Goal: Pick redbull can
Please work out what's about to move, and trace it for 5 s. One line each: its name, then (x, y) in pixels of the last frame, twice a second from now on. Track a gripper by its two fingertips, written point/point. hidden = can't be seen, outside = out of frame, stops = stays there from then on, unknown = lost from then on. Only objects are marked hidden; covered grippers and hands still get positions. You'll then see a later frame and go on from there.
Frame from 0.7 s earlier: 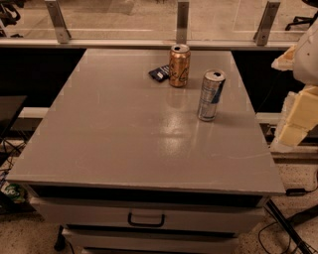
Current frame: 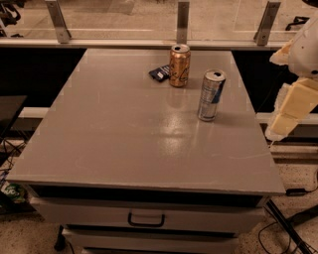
silver and blue Red Bull can: (211, 95) (211, 95) (211, 95) (211, 95) (211, 95) (211, 95) (211, 95) (211, 95) (211, 94) (212, 90) (211, 75)
robot gripper: (270, 136)/(271, 60) (255, 122)/(261, 55) (240, 107)/(251, 51) (235, 108)/(248, 54) (227, 110)/(241, 58) (218, 109)/(235, 59) (210, 105)/(227, 57) (206, 105)/(221, 62) (205, 99)/(214, 70) (206, 91)/(210, 72) (204, 76)/(209, 55)

